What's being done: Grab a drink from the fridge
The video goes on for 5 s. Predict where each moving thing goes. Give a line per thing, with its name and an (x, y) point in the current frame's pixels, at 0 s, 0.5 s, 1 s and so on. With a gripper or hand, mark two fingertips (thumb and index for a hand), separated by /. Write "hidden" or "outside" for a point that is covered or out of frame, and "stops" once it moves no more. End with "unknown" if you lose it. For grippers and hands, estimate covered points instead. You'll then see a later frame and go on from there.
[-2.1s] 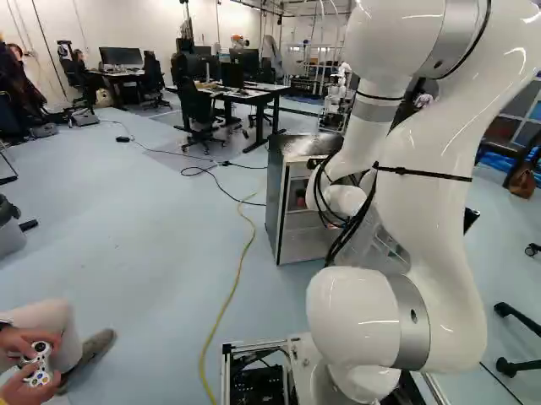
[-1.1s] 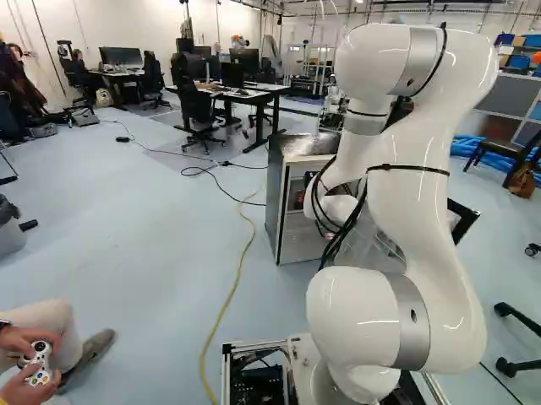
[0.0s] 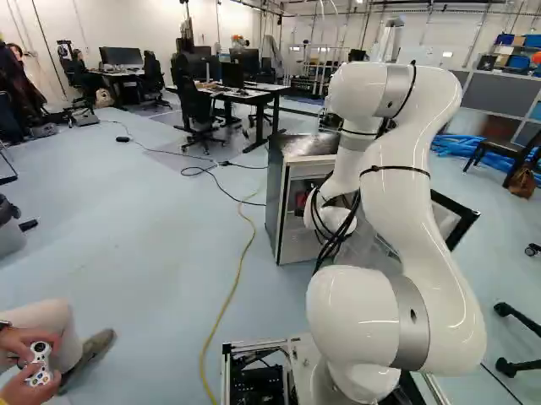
hand on the left: (31, 359)/(56, 349) (32, 359)/(56, 350) (33, 359)/(56, 350) (34, 358)/(57, 350) (37, 355)/(57, 350) (39, 353)/(57, 349) (40, 353)/(57, 349) (39, 351)/(57, 349) (38, 347)/(57, 348) stops

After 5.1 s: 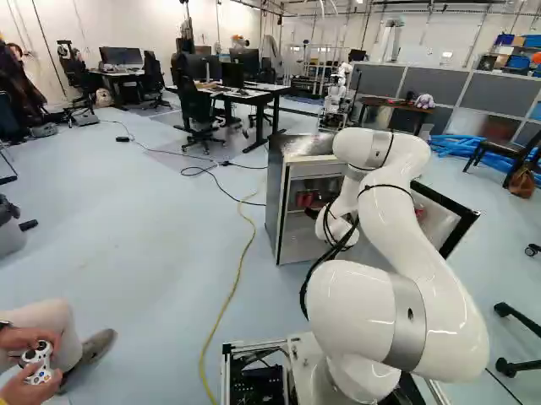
hand on the left: (37, 347)/(57, 348) (46, 351)/(66, 348) (56, 349)/(74, 342) (59, 346)/(77, 337) stops
hand on the right: (37, 364)/(59, 371) (50, 363)/(70, 369) (60, 358)/(80, 363) (61, 355)/(83, 361) stops
robot's right gripper: (306, 207)/(322, 207) (306, 207)/(322, 207) (306, 207)/(322, 207) (308, 206)/(324, 206) (310, 205)/(326, 205) (311, 203)/(327, 203) (311, 201)/(326, 200) (313, 199)/(328, 199) (312, 197)/(327, 197) stops

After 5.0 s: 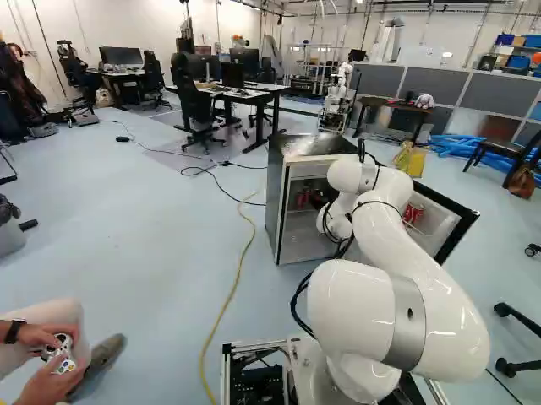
red soda can: (316, 197) (316, 197) (316, 196) (317, 195) (318, 196) (319, 199) (319, 203) stops
hand on the left: (60, 345)/(76, 339) (58, 346)/(76, 339) (57, 348)/(76, 339) (56, 349)/(75, 339) (53, 350)/(74, 340) (52, 350)/(74, 340) (51, 350)/(74, 340) (51, 350)/(74, 341) (49, 351)/(73, 342) (46, 351)/(68, 343) (44, 352)/(66, 344)
hand on the right: (64, 356)/(82, 361) (62, 364)/(82, 362) (64, 360)/(83, 364) (63, 360)/(83, 364) (62, 360)/(83, 365) (62, 360)/(83, 365) (62, 360)/(83, 366) (62, 358)/(82, 366) (59, 360)/(80, 367) (51, 363)/(74, 367) (49, 364)/(71, 368)

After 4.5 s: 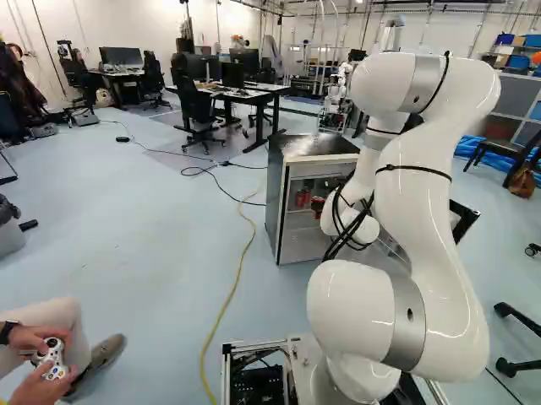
red soda can: (318, 208) (318, 205) (318, 202) (319, 199) (320, 195) (320, 192) (322, 188) (323, 183) hidden hidden hidden
robot's right gripper: (312, 202)/(321, 202) (310, 200)/(320, 200) (311, 197)/(321, 197) (312, 194)/(322, 193) (313, 189)/(323, 189) (314, 185)/(324, 184) (315, 181)/(325, 180) (318, 176)/(329, 175) (323, 170)/(333, 170) (323, 161)/(334, 160) (323, 151)/(334, 150)

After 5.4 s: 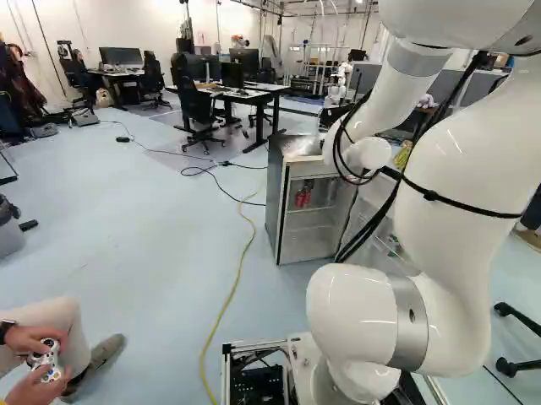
hand on the left: (48, 350)/(64, 345) (42, 352)/(59, 347) (42, 353)/(58, 347) (41, 353)/(57, 347) (39, 352)/(56, 346) (40, 352)/(56, 346) (39, 352)/(56, 346) stops
robot's right gripper: (323, 143)/(334, 142) (321, 141)/(331, 139) (319, 138)/(329, 137) (317, 136)/(327, 135) (316, 135)/(326, 134) (315, 135)/(325, 135) (315, 136)/(324, 136) (313, 135)/(323, 135) (313, 135)/(322, 135) (312, 137)/(322, 137) (308, 137)/(327, 137)

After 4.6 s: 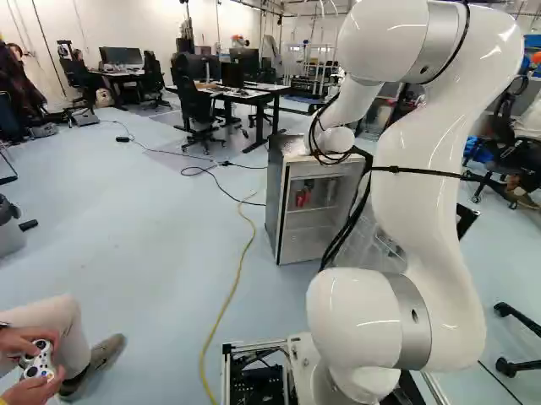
hand on the left: (38, 352)/(56, 346) (35, 354)/(55, 346) (32, 357)/(55, 347) (28, 363)/(55, 348) (30, 361)/(56, 348) (31, 359)/(57, 348) (33, 357)/(57, 348) stops
hand on the right: (46, 380)/(61, 367) (46, 375)/(62, 368) (45, 370)/(63, 369) (33, 365)/(64, 370) (34, 364)/(65, 368) stops
robot's right gripper: (312, 137)/(322, 137) (306, 137)/(329, 137) (304, 139)/(332, 140) (307, 142)/(337, 143) (319, 152)/(351, 155) (331, 162)/(365, 166) (342, 169)/(378, 174) (355, 173)/(393, 179) (368, 178)/(409, 183) (379, 178)/(421, 184) (389, 175)/(430, 182)

